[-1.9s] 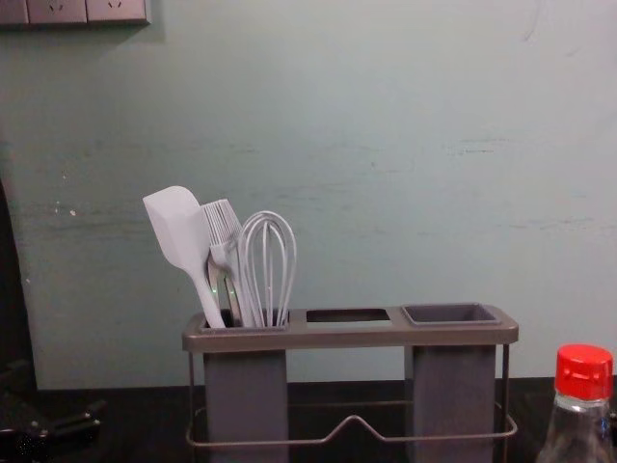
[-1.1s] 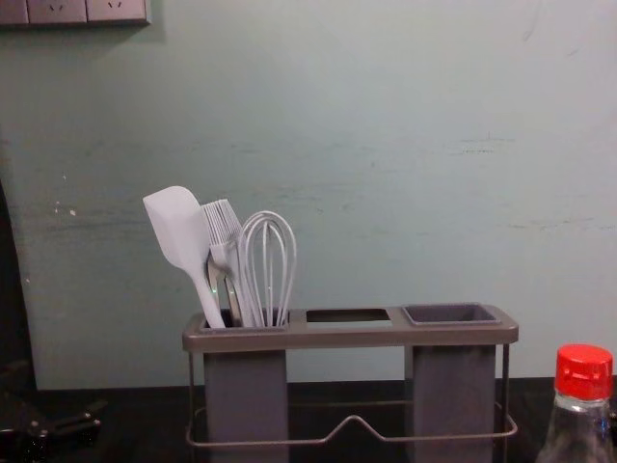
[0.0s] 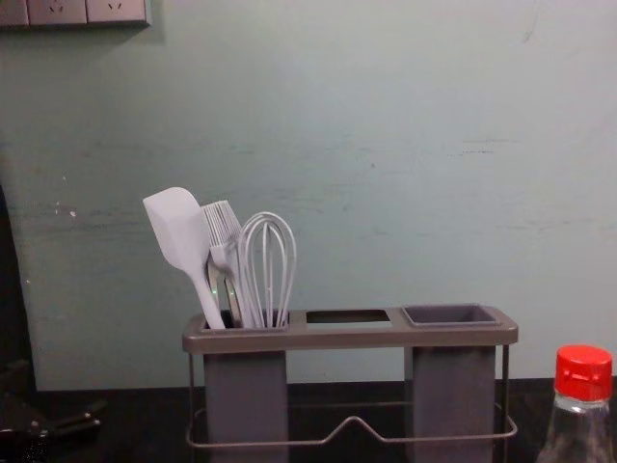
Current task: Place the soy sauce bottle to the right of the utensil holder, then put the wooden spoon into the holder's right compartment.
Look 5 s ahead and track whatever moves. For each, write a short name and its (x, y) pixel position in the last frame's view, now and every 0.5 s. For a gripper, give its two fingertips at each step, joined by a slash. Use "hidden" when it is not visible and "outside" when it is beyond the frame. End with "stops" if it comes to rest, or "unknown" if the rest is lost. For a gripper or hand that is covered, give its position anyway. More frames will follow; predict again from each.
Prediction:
soy sauce bottle with red cap: (579, 429) (579, 429) (579, 429) (579, 429) (579, 429) (579, 429) (580, 429) (590, 414) (605, 401) (606, 393) (588, 391)
right gripper: outside outside outside outside (549, 401)/(606, 355) (531, 400)/(592, 358) (542, 387)/(583, 368) (563, 352)/(599, 342) (585, 320)/(611, 313) (586, 302)/(611, 297) (562, 304)/(596, 298)

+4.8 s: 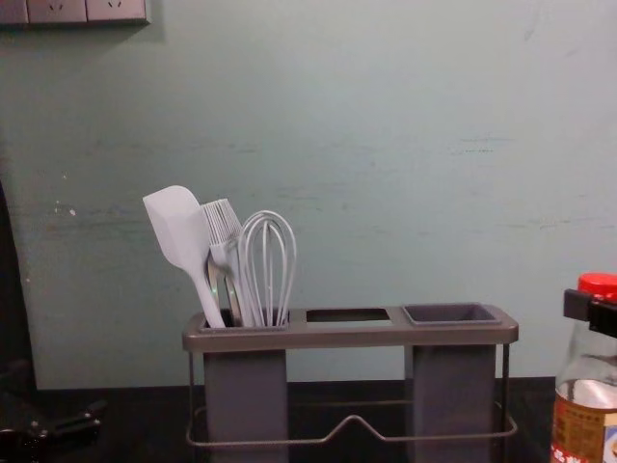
soy sauce bottle with red cap: (593, 392) (580, 390) (567, 388) (554, 387) (554, 390) (553, 394) stops
right gripper: (568, 303)/(602, 297) (554, 306)/(589, 300) (541, 309)/(576, 302) (527, 313)/(563, 305) (527, 294)/(572, 282) (527, 276)/(582, 260) (539, 264)/(601, 246) (582, 303)/(615, 285) outside outside outside

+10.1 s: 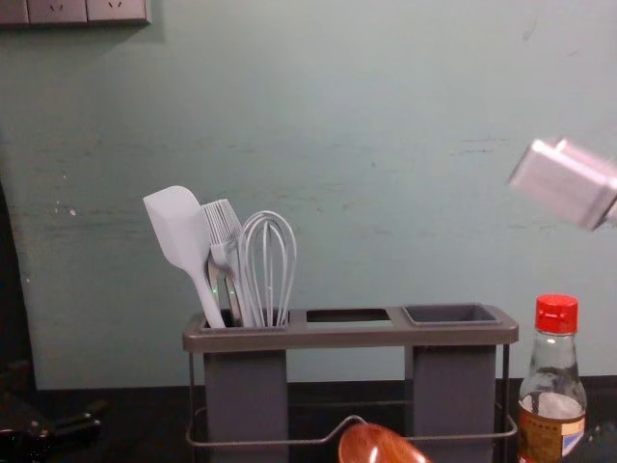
wooden spoon: (405, 458) (477, 420) (486, 354) (485, 294) (472, 234) (446, 184) (419, 174) (411, 173) (405, 183) (401, 194) (408, 207)
right gripper: outside (492, 444)/(501, 431) (485, 364)/(497, 355) (475, 293)/(488, 286) (459, 230)/(472, 226) (434, 180)/(445, 178) (409, 170)/(420, 168) (401, 170)/(412, 168) (394, 180)/(407, 177) (389, 191)/(405, 187) (396, 203)/(412, 199)

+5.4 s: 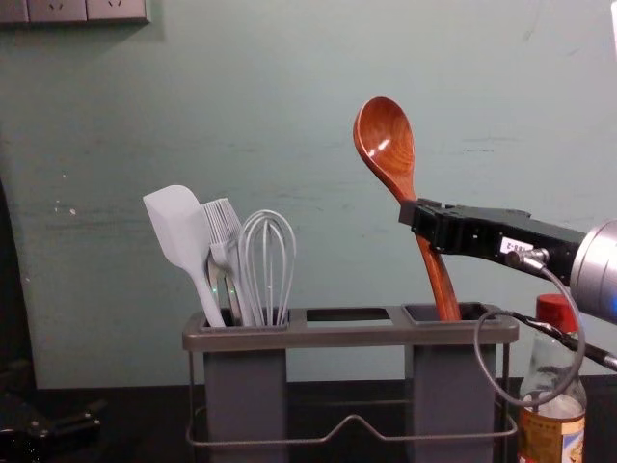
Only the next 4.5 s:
wooden spoon: (414, 218) (420, 231) (424, 283) (426, 324) stops
right gripper: (402, 212)/(417, 208) (408, 227)/(423, 223) (407, 226)/(450, 223) (414, 228)/(481, 226) (463, 249)/(537, 245) (537, 298)/(603, 291) (584, 353)/(615, 349) (592, 357)/(615, 358) (577, 347)/(615, 351) (567, 345)/(615, 349)

